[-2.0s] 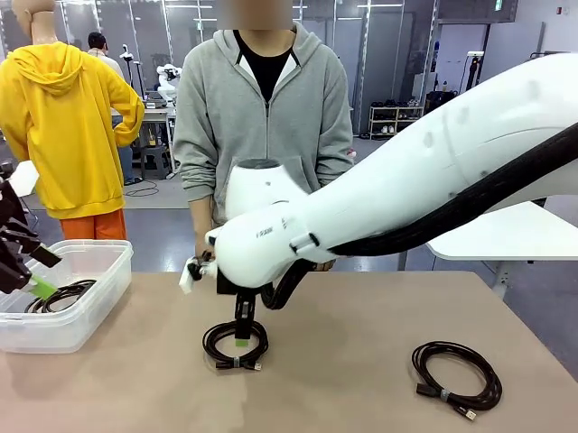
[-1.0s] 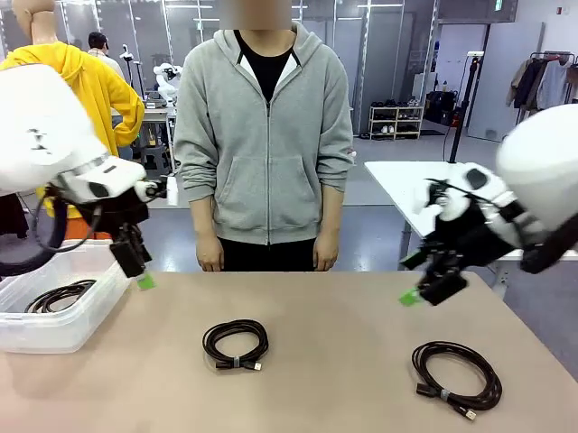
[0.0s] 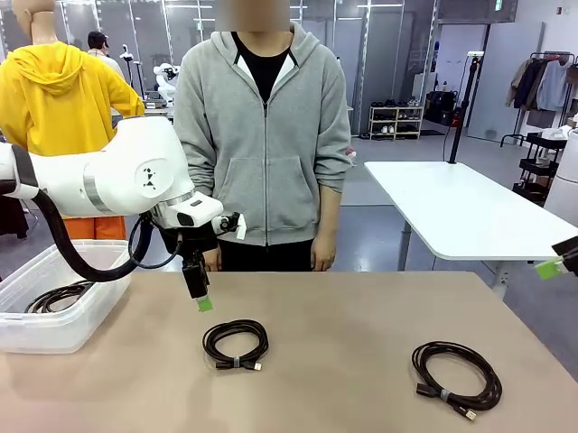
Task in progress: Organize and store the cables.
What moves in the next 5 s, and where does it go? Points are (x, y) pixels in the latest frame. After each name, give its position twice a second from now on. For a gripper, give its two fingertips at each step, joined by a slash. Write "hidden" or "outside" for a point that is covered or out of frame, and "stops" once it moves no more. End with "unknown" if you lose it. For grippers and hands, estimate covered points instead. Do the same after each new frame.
coiled black USB cable: (236, 345) (236, 345) (236, 345) (236, 345) (236, 345) (235, 344) (235, 340) (234, 323) (235, 289) (234, 294) (203, 277)
robot's left gripper: (207, 308)/(207, 285) (208, 306)/(206, 283) (224, 333)/(225, 304) (228, 355)/(232, 324) (235, 366)/(240, 335) (237, 360)/(239, 351) (238, 359)/(238, 356) (235, 347)/(236, 341) (235, 312)/(236, 306) (234, 316)/(235, 310) (220, 303)/(222, 297)

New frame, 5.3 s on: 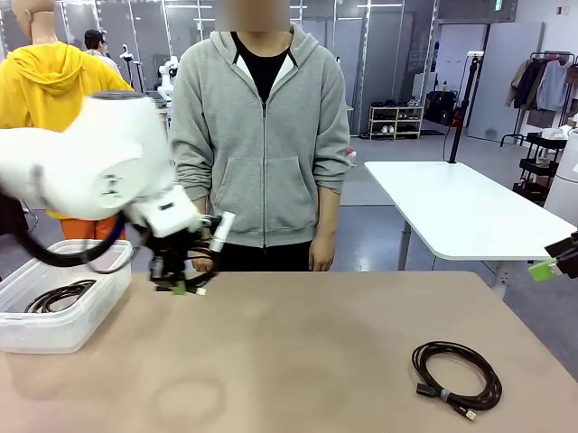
coiled black USB cable: (185, 267) (67, 263) (42, 253) (53, 264) (59, 284) (61, 295) stops
robot's left gripper: (177, 291)/(179, 285) (58, 294)/(63, 287) (31, 279)/(35, 273) (42, 285)/(47, 279) (44, 300)/(59, 279) (41, 297)/(58, 271) (40, 299)/(57, 269) (40, 300)/(58, 270) (40, 300)/(58, 270) (40, 300)/(58, 270) (41, 284)/(57, 255)
robot's right gripper: (547, 254)/(533, 274) (547, 254)/(533, 274) (547, 254)/(533, 274) (547, 254)/(533, 274) (547, 254)/(533, 274) (547, 254)/(533, 274) (547, 254)/(533, 274) (547, 254)/(533, 274) (547, 254)/(533, 274) (547, 254)/(533, 274) (528, 264)/(516, 290)

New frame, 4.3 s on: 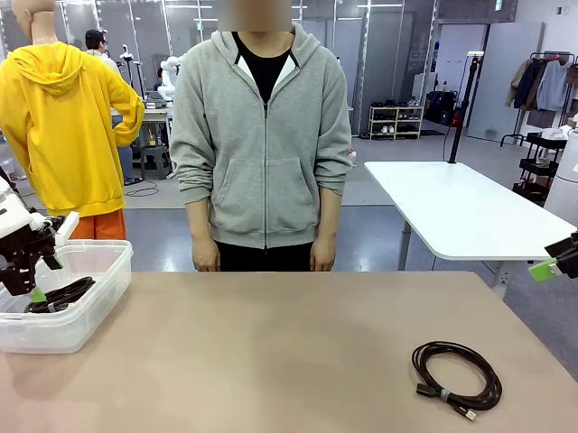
coiled black USB cable: (457, 378) (457, 378) (457, 378) (457, 378) (457, 378) (457, 378) (457, 378) (457, 378) (458, 375) (461, 370) (463, 365)
robot's left gripper: (40, 300)/(58, 270) (41, 296)/(59, 266) (51, 259)/(60, 230) (82, 277)/(72, 252) (89, 288)/(75, 262) stops
robot's right gripper: (547, 254)/(533, 274) (546, 256)/(533, 278) (496, 291)/(485, 319) (476, 321)/(467, 353) (468, 330)/(457, 360) (466, 340)/(455, 370) (458, 372)/(446, 399) (446, 390)/(431, 417) (442, 407)/(437, 415) (444, 405)/(444, 405) (448, 394)/(445, 398)

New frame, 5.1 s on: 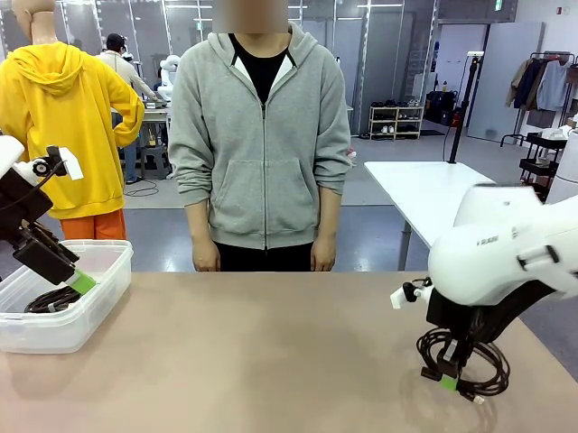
coiled black USB cable: (463, 364) (439, 332) (375, 317) (281, 327) (275, 355) (276, 364) stops
robot's left gripper: (88, 288)/(75, 262) (88, 288)/(75, 262) (88, 288)/(75, 262) (88, 287)/(75, 262) (88, 287)/(75, 262) (88, 287)/(75, 262) (91, 289)/(79, 264) (136, 292)/(125, 265) (184, 290)/(170, 263) (194, 301)/(192, 267) (197, 306)/(198, 270)
robot's right gripper: (452, 388)/(449, 392) (446, 351)/(443, 356) (361, 338)/(358, 343) (268, 348)/(263, 353) (261, 376)/(257, 381) (270, 361)/(246, 385) (291, 334)/(263, 358) (374, 309)/(351, 330) (459, 282)/(445, 302) (528, 270)/(528, 296) (535, 272)/(539, 301)

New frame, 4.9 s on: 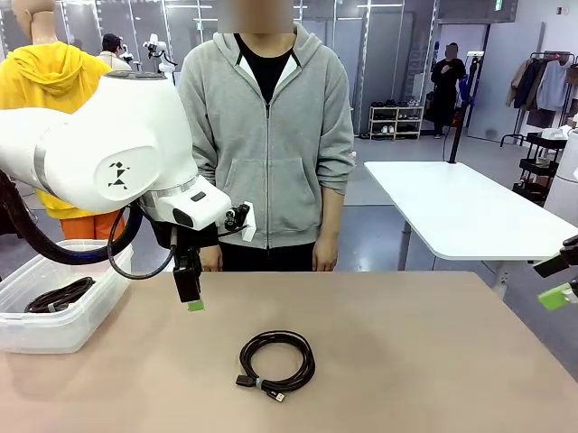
coiled black USB cable: (276, 364) (276, 364) (276, 364) (276, 364) (276, 364) (276, 364) (276, 364) (277, 364) (269, 359) (261, 304) (258, 293)
robot's left gripper: (197, 306)/(199, 271) (199, 306)/(201, 270) (260, 334)/(268, 297) (260, 341)/(270, 306) (260, 366)/(271, 329) (258, 377)/(269, 341) (260, 384)/(269, 354) (262, 388)/(268, 369) (266, 384)/(267, 379) (260, 336)/(262, 330) (255, 314)/(257, 308)

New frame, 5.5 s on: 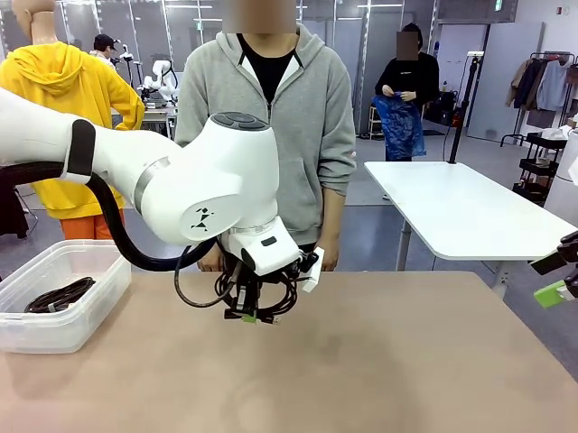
coiled black USB cable: (256, 292) (191, 275) (127, 257) (62, 239) (64, 241) (67, 255) (70, 272) (73, 286) stops
robot's left gripper: (252, 317)/(254, 311) (156, 308)/(160, 302) (59, 281)/(62, 275) (40, 271)/(44, 265) (42, 272)/(46, 267) (55, 281)/(58, 276) (56, 291)/(73, 265) (62, 289)/(77, 261) stops

